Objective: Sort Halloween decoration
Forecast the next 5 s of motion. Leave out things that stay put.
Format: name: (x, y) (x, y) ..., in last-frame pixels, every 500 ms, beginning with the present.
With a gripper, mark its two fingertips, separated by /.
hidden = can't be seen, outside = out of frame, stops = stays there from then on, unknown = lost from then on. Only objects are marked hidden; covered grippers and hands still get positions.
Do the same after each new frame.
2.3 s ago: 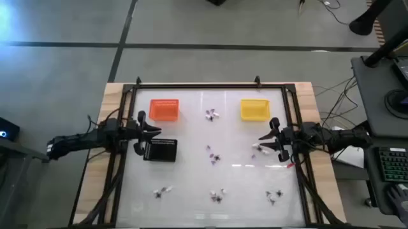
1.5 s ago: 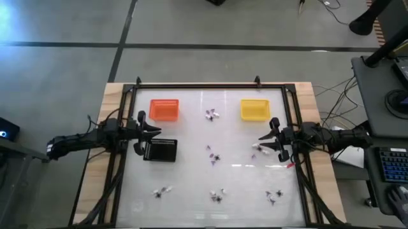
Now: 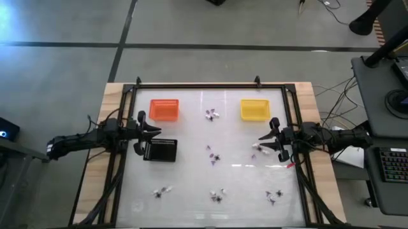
robot's left gripper: (161, 131)/(161, 132) (161, 131)/(161, 132) (161, 131)/(161, 132) (161, 130)/(161, 131) (161, 129)/(161, 131) (161, 129)/(161, 131) (160, 126)/(160, 127) (159, 123)/(159, 124) (160, 123)/(160, 125) (160, 123)/(160, 124) (159, 117)/(159, 118)

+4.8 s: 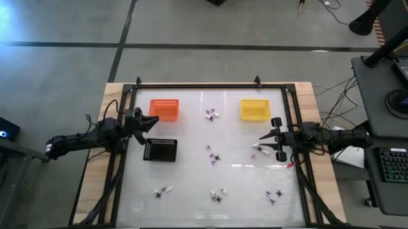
robot's left gripper: (159, 118)/(159, 119) (159, 117)/(159, 118) (159, 116)/(159, 117) (159, 116)/(159, 117) (158, 114)/(158, 115) (155, 112)/(155, 112) (157, 113)/(158, 114) (155, 110)/(155, 111) (152, 111)/(153, 112) (150, 112)/(152, 115) (148, 111)/(149, 114)
robot's right gripper: (257, 145)/(256, 141) (257, 145)/(256, 141) (258, 139)/(257, 135) (258, 139)/(257, 135) (261, 131)/(260, 128) (262, 126)/(261, 123) (263, 122)/(263, 119) (265, 113)/(266, 110) (255, 112)/(257, 108) (252, 118)/(256, 113) (258, 130)/(262, 125)

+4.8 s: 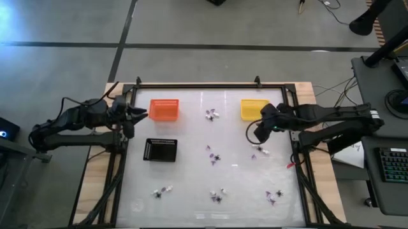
robot's right gripper: (257, 125)/(261, 120) (260, 140)/(264, 135) (265, 148)/(268, 142) (266, 153)/(269, 148) (266, 154)/(269, 149) (269, 154)/(269, 153) (263, 153)/(263, 153) (255, 146)/(255, 146) (250, 129)/(250, 129) (253, 110)/(253, 110) (257, 108)/(257, 108)

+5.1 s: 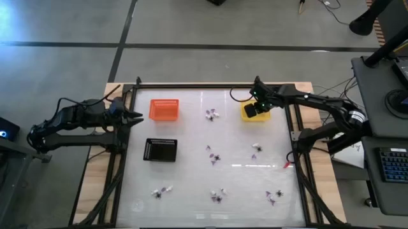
robot's left gripper: (143, 116)/(144, 119) (143, 116)/(144, 119) (143, 116)/(144, 119) (143, 116)/(144, 119) (146, 123)/(147, 126) (151, 131)/(151, 134) (151, 133)/(151, 136) (151, 133)/(151, 136) (155, 140)/(155, 143) (155, 149)/(155, 152) (159, 156)/(158, 158)
robot's right gripper: (257, 108)/(257, 108) (257, 108)/(258, 108) (257, 108)/(258, 107) (253, 111)/(258, 109) (251, 108)/(256, 107) (246, 105)/(251, 104) (246, 105)/(250, 103) (246, 105)/(251, 103) (249, 107)/(254, 106) (247, 113)/(252, 111) (245, 116)/(250, 114)

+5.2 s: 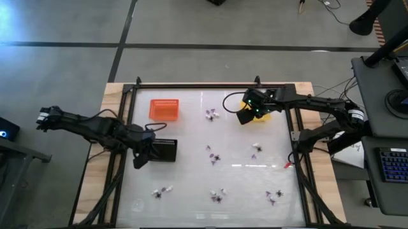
robot's left gripper: (159, 156)/(159, 159) (162, 157)/(161, 160) (162, 165)/(162, 168) (164, 169)/(163, 173) (165, 170)/(165, 173) (164, 170)/(164, 173) (164, 170)/(164, 174) (165, 172)/(165, 175) stops
robot's right gripper: (245, 116)/(250, 114) (249, 118)/(254, 116) (247, 125)/(252, 122) stops

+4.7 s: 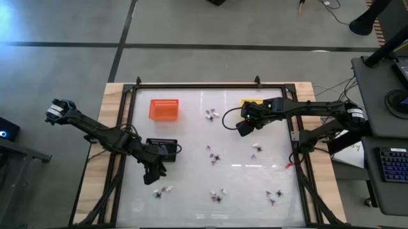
robot's left gripper: (166, 172)/(166, 176) (165, 172)/(165, 177) (166, 171)/(166, 176) (167, 169)/(167, 174) (164, 181)/(165, 185) (162, 187)/(163, 191) (162, 187)/(163, 191) (161, 186)/(163, 190) (162, 189)/(162, 189) (160, 188)/(160, 188) (159, 163)/(159, 163)
robot's right gripper: (245, 128)/(251, 125) (245, 127)/(251, 124) (246, 127)/(251, 124) (245, 129)/(250, 127) (245, 132)/(250, 129) (246, 132)/(250, 129) (246, 133)/(250, 129) (247, 136)/(251, 132) stops

